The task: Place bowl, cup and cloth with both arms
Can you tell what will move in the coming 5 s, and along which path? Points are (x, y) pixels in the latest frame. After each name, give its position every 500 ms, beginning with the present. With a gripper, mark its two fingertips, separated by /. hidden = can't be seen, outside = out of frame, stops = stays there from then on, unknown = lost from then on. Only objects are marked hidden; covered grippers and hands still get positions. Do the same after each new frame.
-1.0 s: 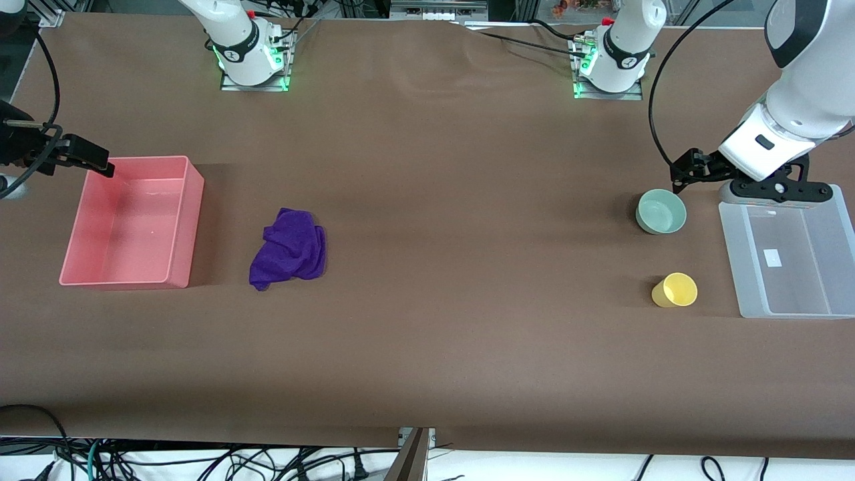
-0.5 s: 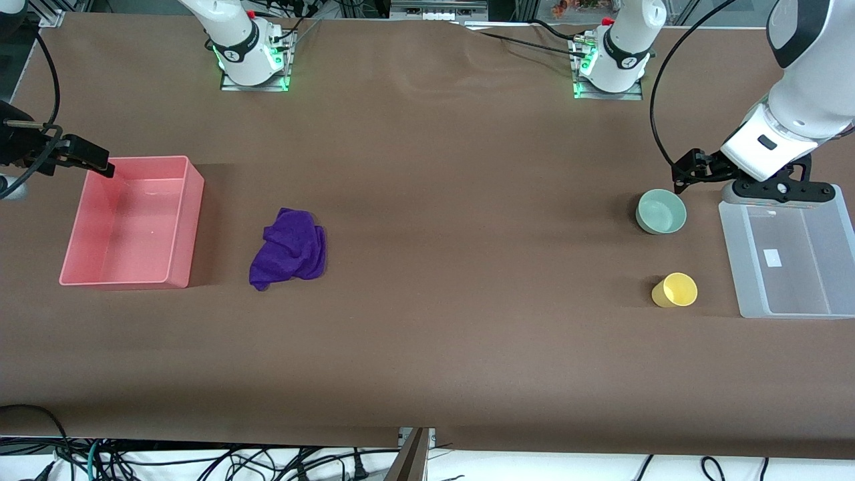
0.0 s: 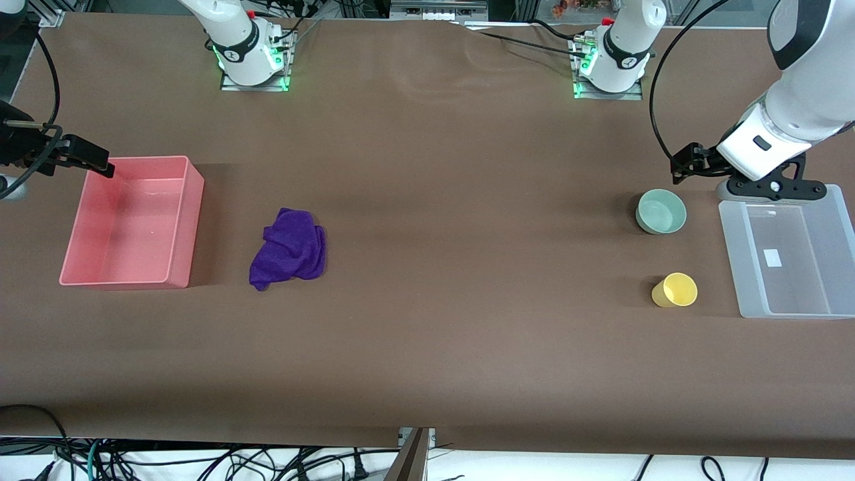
purple cloth: (289, 250) (289, 250) (289, 250) (289, 249) (289, 248) (290, 247) (270, 248) (163, 215) (122, 208) (143, 221) (150, 230)
green bowl: (660, 211) (660, 211) (660, 211) (663, 212) (667, 213) (671, 215) (752, 214) (791, 232) (788, 249) stops
robot's left gripper: (676, 179)/(727, 183) (685, 172)/(734, 182) (694, 197)/(734, 213) (657, 215)/(689, 232) (662, 229)/(675, 237) (679, 235)/(680, 236) (769, 231)/(770, 232) (816, 248)/(817, 249) (802, 266)/(807, 269) (814, 255)/(843, 278) (730, 256)/(765, 279)
robot's right gripper: (54, 170)/(109, 171) (55, 171)/(109, 172) (91, 188)/(140, 189) (184, 252)/(222, 250) (252, 264)/(287, 262) (271, 267)/(288, 266) (261, 262)/(266, 262) (129, 219)/(134, 217) (78, 214)/(83, 212) (116, 222)/(124, 219) (70, 220)/(106, 204)

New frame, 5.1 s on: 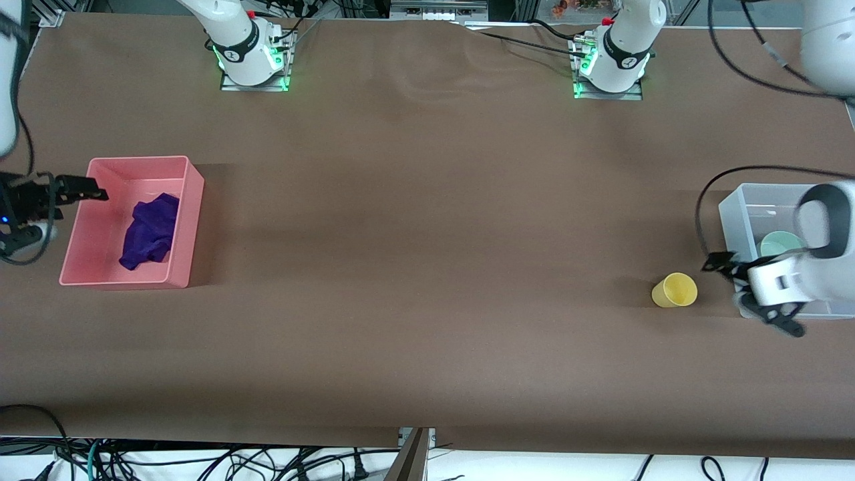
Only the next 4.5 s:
yellow cup: (675, 290) (675, 290) (684, 281) (741, 255) (803, 238) (788, 246) stops
robot's left gripper: (708, 267)/(742, 287) (680, 290)/(699, 300) (687, 293)/(688, 294) (772, 260)/(773, 261) (822, 246)/(824, 247) (806, 251)/(812, 255) (800, 248)/(830, 271) (740, 226)/(784, 246) (677, 221)/(722, 236) (686, 196)/(738, 200)
robot's right gripper: (63, 213)/(105, 195) (28, 182)/(87, 164) (34, 163)/(93, 157) (45, 164)/(103, 159) stops

